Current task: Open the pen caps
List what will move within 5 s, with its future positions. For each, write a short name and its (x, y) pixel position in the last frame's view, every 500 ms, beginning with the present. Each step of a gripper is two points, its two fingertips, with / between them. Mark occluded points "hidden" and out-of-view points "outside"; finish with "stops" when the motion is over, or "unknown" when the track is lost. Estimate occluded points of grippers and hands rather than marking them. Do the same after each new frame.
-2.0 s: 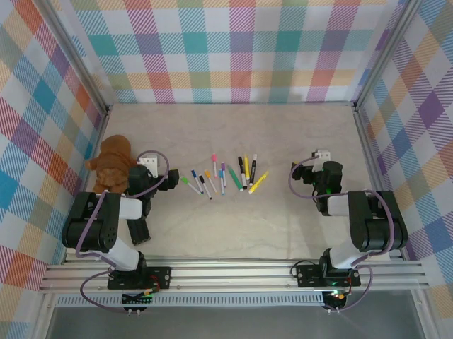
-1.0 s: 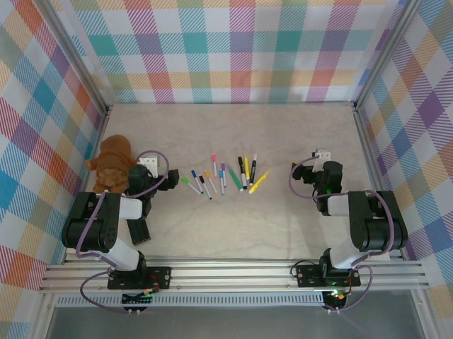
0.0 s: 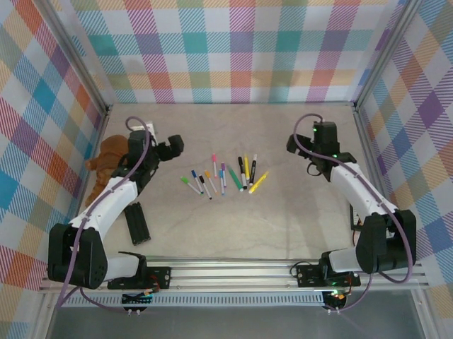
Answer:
robot's left gripper: (154, 145)/(177, 139) (191, 154)/(211, 147) (216, 172)/(237, 168) (229, 176)/(244, 175) (229, 179)/(239, 179) (230, 181)/(240, 180) (228, 183)/(238, 183) (228, 183)/(236, 183) (228, 183)/(234, 183) (231, 183)/(231, 183) (229, 183)/(229, 183)
robot's right gripper: (293, 142)/(317, 149) (272, 162)/(292, 171) (273, 174)/(286, 180) (280, 182)/(288, 186) (286, 180)/(294, 184) (285, 179)/(294, 184) (284, 180)/(293, 184) (282, 179)/(290, 183) (279, 180)/(287, 185) (275, 176)/(283, 181) (268, 171)/(276, 176)

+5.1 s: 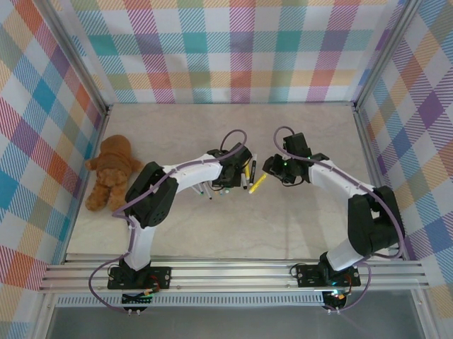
green marker: (229, 178) (231, 174) (239, 181) (239, 181) (239, 181) (238, 182) (237, 182) (232, 174) (205, 150) (171, 143) (165, 141)
robot's left gripper: (227, 182)/(227, 182) (229, 177)/(229, 177) (236, 187)/(236, 187) (237, 186)/(237, 186) (237, 186)/(237, 186) (234, 186)/(240, 186) (234, 187)/(240, 187) (236, 187)/(237, 187) (208, 158)/(210, 158) (170, 150)/(172, 149) (163, 149)/(165, 149)
robot's right gripper: (265, 169)/(274, 174) (252, 159)/(262, 166) (244, 153)/(251, 160) (239, 160)/(245, 166) (237, 165)/(241, 169) (237, 169)/(238, 170) (236, 168)/(237, 169) (246, 152)/(247, 154) (281, 128)/(282, 130) (306, 143)/(308, 144) (312, 146)/(314, 147)

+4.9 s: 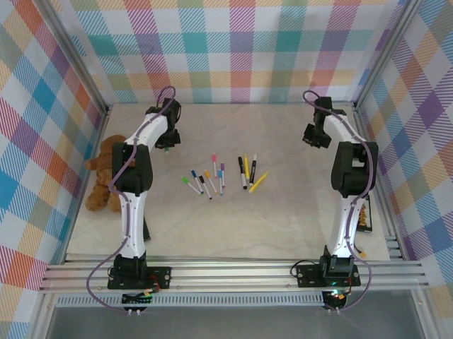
yellow marker: (259, 182) (259, 182) (259, 182) (259, 182) (259, 182) (259, 182) (259, 182) (259, 182) hidden (259, 182) (268, 175)
robot's left gripper: (164, 147)/(166, 146) (161, 152)/(165, 151) (161, 152)/(166, 151) (164, 134)/(172, 133) (231, 163)/(242, 165) (248, 179)/(258, 182) (251, 186)/(260, 189) (251, 188)/(258, 190) (252, 188)/(254, 189) (253, 189)/(255, 190) (263, 184)/(264, 184)
robot's right gripper: (312, 144)/(314, 145) (313, 148)/(316, 149) (312, 149)/(317, 151) (309, 147)/(316, 150) (294, 168)/(303, 172) (293, 172)/(301, 176) (291, 173)/(299, 177) (291, 174)/(298, 178) (288, 173)/(295, 177) (282, 173)/(288, 177) (274, 168)/(282, 174)

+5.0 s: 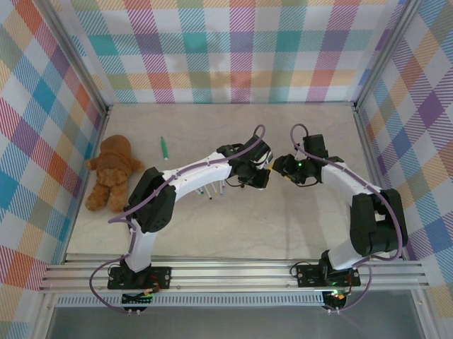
yellow marker: (268, 175) (269, 177) (269, 177) (268, 177) (269, 176) (254, 178) (228, 172) (202, 161) (176, 150) stops
robot's left gripper: (263, 184)/(264, 184) (264, 186)/(265, 186) (265, 185)/(266, 186) (263, 186)/(267, 187) (267, 186)/(267, 186) (246, 200)/(248, 201) (211, 157)/(213, 157) (185, 155)/(187, 155) (172, 156)/(177, 156) (171, 154)/(178, 154) (182, 140)/(189, 140)
robot's right gripper: (274, 168)/(282, 174) (271, 164)/(279, 169) (271, 164)/(274, 167) (269, 163)/(271, 164) (269, 163)/(270, 164) (297, 138)/(298, 139) (295, 148)/(297, 149) (297, 150)/(298, 152) (298, 152)/(300, 154) (303, 156)/(306, 158) (303, 158)/(309, 161)

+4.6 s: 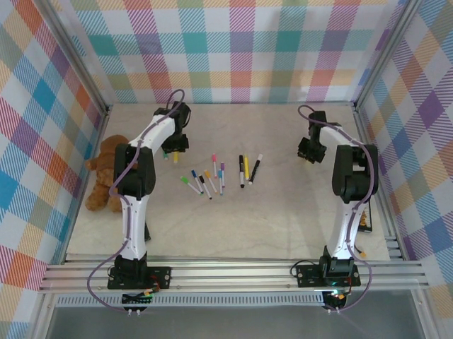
black marker with clear cap: (256, 169) (256, 169) (256, 169) (256, 169) (256, 169) (257, 170) (262, 172) (266, 174) (267, 176) stops
robot's left gripper: (172, 152)/(178, 152) (190, 142)/(197, 142) (237, 165)/(248, 166) (254, 166)/(264, 167) (251, 172)/(260, 174) (251, 174)/(255, 175) (253, 176)/(253, 176) (263, 178)/(263, 178) (264, 187)/(265, 187) stops
robot's right gripper: (303, 158)/(307, 160) (302, 160)/(308, 163) (293, 171)/(302, 175) (292, 171)/(301, 175) (292, 173)/(300, 177) (290, 172)/(298, 176) (287, 170)/(295, 174) (276, 161)/(285, 167) (271, 159)/(279, 166) (271, 163)/(279, 169) (269, 167)/(272, 170)

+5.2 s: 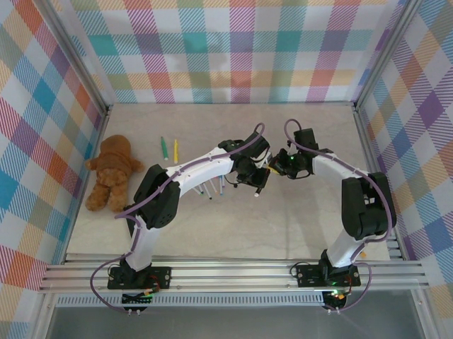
black marker with clear cap: (265, 178) (264, 179) (251, 178) (238, 176) (216, 158) (199, 144) (194, 145) (188, 149) stops
robot's left gripper: (263, 186)/(263, 186) (259, 185)/(268, 187) (264, 188)/(265, 188) (241, 190)/(243, 190) (205, 159)/(208, 159) (201, 148)/(203, 148) (190, 149)/(192, 149) (182, 152)/(188, 152) (200, 147)/(206, 147) (243, 166)/(250, 167) (244, 169)/(250, 170)
robot's right gripper: (269, 167)/(269, 168) (266, 166)/(267, 167) (272, 163)/(273, 164) (294, 144)/(295, 145) (299, 154)/(302, 156) (297, 156)/(303, 159) (281, 146)/(289, 151) (263, 151)/(273, 155) (264, 167)/(274, 172) (267, 170)/(277, 174) (268, 170)/(278, 174)

